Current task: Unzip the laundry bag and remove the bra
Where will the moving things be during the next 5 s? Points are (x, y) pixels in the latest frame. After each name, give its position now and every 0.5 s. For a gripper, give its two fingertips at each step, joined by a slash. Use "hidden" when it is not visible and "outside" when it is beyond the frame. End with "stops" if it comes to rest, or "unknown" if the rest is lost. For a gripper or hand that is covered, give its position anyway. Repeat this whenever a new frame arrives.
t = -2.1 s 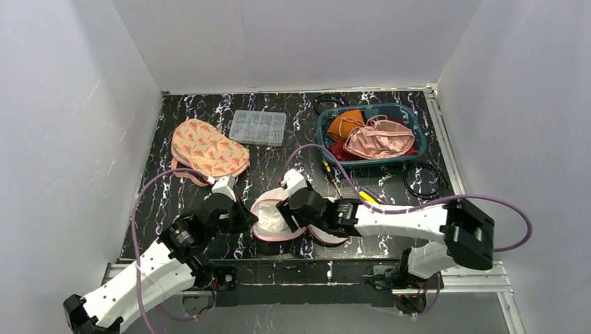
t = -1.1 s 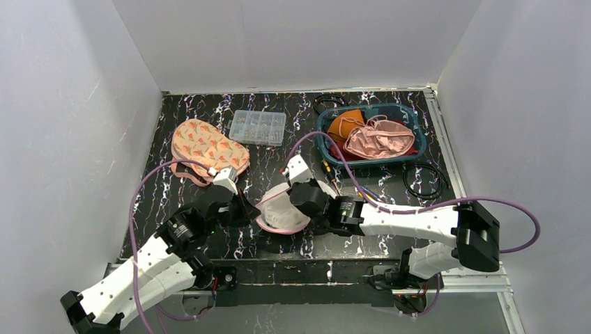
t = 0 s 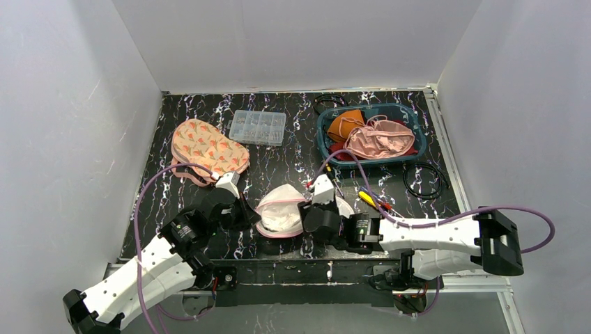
white mesh laundry bag with pink trim: (298, 213) (298, 215) (298, 214) (297, 200) (301, 206) (304, 212) (306, 216) stops
white bra: (281, 216) (281, 216) (283, 215) (284, 201) (286, 208) (287, 217) (286, 224) (284, 229) (280, 228) hidden hidden
robot's left gripper: (259, 216)/(260, 216) (259, 216)/(260, 216) (259, 217)/(261, 217) (261, 201)/(262, 201) (264, 209)/(265, 209) (266, 218)/(267, 218) (262, 229)/(264, 229) stops
robot's right gripper: (301, 215)/(318, 208) (298, 209)/(314, 206) (306, 208)/(306, 208) (309, 192)/(309, 192) (320, 207)/(322, 207) (300, 217)/(311, 209) (287, 232)/(300, 220) (294, 236)/(310, 221) (273, 230)/(288, 216) (281, 222)/(282, 220) (292, 221)/(293, 220)

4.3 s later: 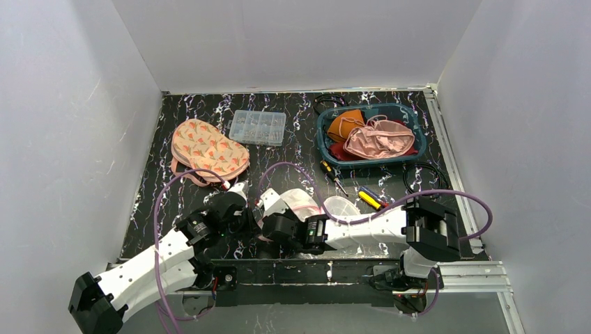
white mesh laundry bag with pink trim: (306, 217) (305, 219) (304, 221) (305, 224) (308, 225) (304, 230) (306, 233) stops
robot's right gripper: (278, 226)/(285, 220) (289, 219)/(289, 219) (284, 226)/(299, 215) (267, 228)/(284, 215) (279, 221)/(284, 217) (297, 214)/(299, 213) (299, 219)/(315, 210) (283, 221)/(302, 213) (283, 221)/(294, 217) (305, 226)/(314, 223) (282, 217)/(301, 213)

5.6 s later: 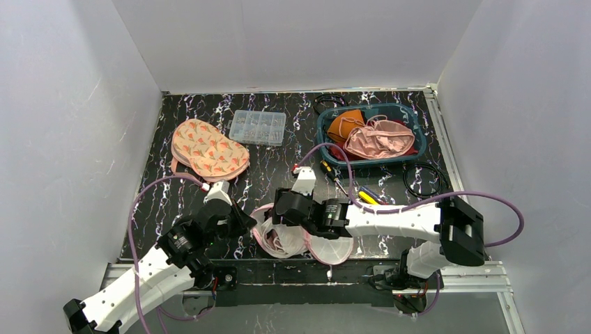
white bra: (284, 236) (284, 236) (283, 237) (282, 238) (283, 237) (284, 240) (284, 243) (286, 246) (289, 249) stops
robot's left gripper: (254, 221)/(255, 220) (253, 221)/(254, 220) (252, 221)/(253, 221) (255, 220)/(256, 220) (255, 221)/(256, 220) (254, 220)/(256, 220) (254, 220)/(256, 220) (255, 221)/(257, 221) (262, 217)/(277, 219) (280, 231)/(286, 231) (283, 228)/(285, 228)
robot's right gripper: (272, 211)/(290, 211) (290, 214)/(293, 214) (304, 228)/(309, 228) (268, 213)/(287, 211) (267, 214)/(286, 212) (284, 219)/(297, 217) (292, 225)/(297, 225) (297, 230)/(297, 230) (306, 231)/(306, 231) (300, 233)/(313, 229) (298, 233)/(309, 231)

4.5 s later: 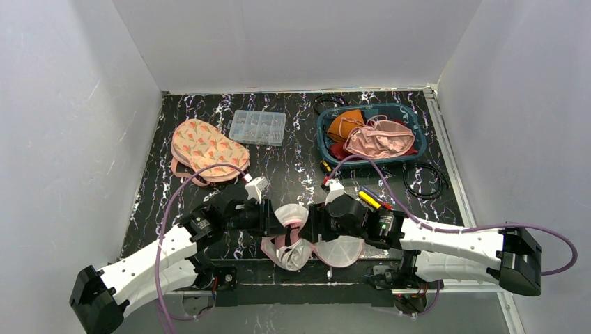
robot's left gripper: (281, 231)/(286, 231) (283, 228)/(285, 228) (284, 228)/(285, 228) (284, 227)/(285, 227) (283, 226)/(284, 226) (282, 225)/(283, 225) (278, 224)/(280, 223) (276, 223)/(277, 223) (275, 223)/(277, 223) (280, 221)/(297, 221) (284, 230)/(300, 231)
robot's right gripper: (299, 233)/(313, 230) (298, 234)/(310, 231) (289, 230)/(305, 228) (293, 231)/(299, 230) (296, 235)/(309, 233) (285, 226)/(302, 224) (287, 231)/(297, 231) (295, 235)/(301, 235) (301, 235)/(301, 235) (301, 233)/(301, 233) (297, 229)/(297, 229)

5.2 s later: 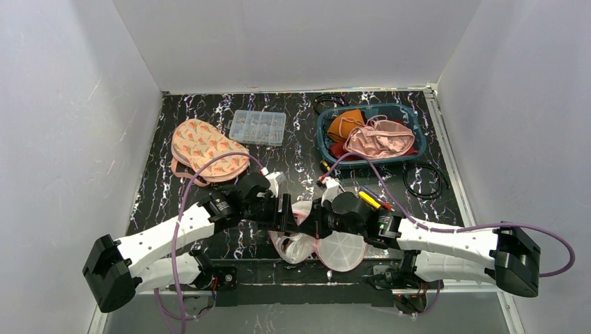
robot's left gripper: (284, 228)/(298, 229) (287, 224)/(289, 224) (281, 220)/(297, 220) (290, 218)/(305, 219) (293, 223)/(302, 224) (295, 222)/(296, 222) (290, 221)/(292, 221) (290, 221)/(292, 221) (290, 222)/(291, 222) (288, 222)/(290, 222) (284, 220)/(286, 220)
robot's right gripper: (298, 228)/(298, 228) (299, 228)/(299, 228) (306, 232)/(306, 232) (305, 232)/(305, 232) (303, 231)/(303, 231) (305, 230)/(305, 230) (307, 230)/(309, 229) (296, 231)/(310, 227) (296, 231)/(301, 229) (302, 230)/(302, 230) (296, 234)/(296, 234)

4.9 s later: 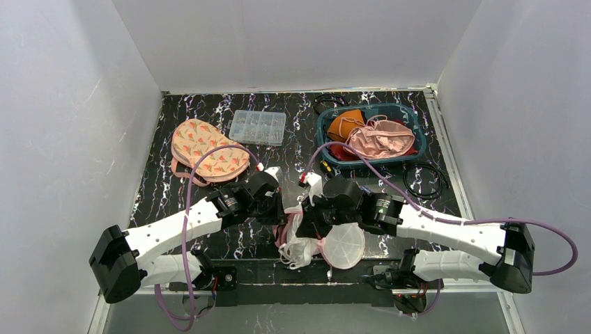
white bra: (299, 242) (305, 223) (311, 204) (329, 186) (355, 169) (382, 152) (389, 147) (390, 144) stops
robot's left gripper: (285, 220)/(287, 220) (281, 218)/(283, 218) (278, 218)/(280, 218) (268, 208)/(290, 207) (237, 204)/(261, 199) (230, 215)/(255, 210) (239, 218)/(264, 215) (240, 219)/(265, 215) (242, 218)/(267, 215) (244, 222)/(268, 219) (242, 223)/(266, 220)
robot's right gripper: (297, 233)/(297, 233) (300, 221)/(300, 221) (304, 202)/(304, 202) (330, 158)/(330, 158) (382, 126)/(382, 126) (393, 118)/(393, 118) (389, 127)/(389, 127) (373, 118)/(389, 119) (383, 109)/(398, 114) (403, 141)/(406, 143) (399, 124)/(406, 128)

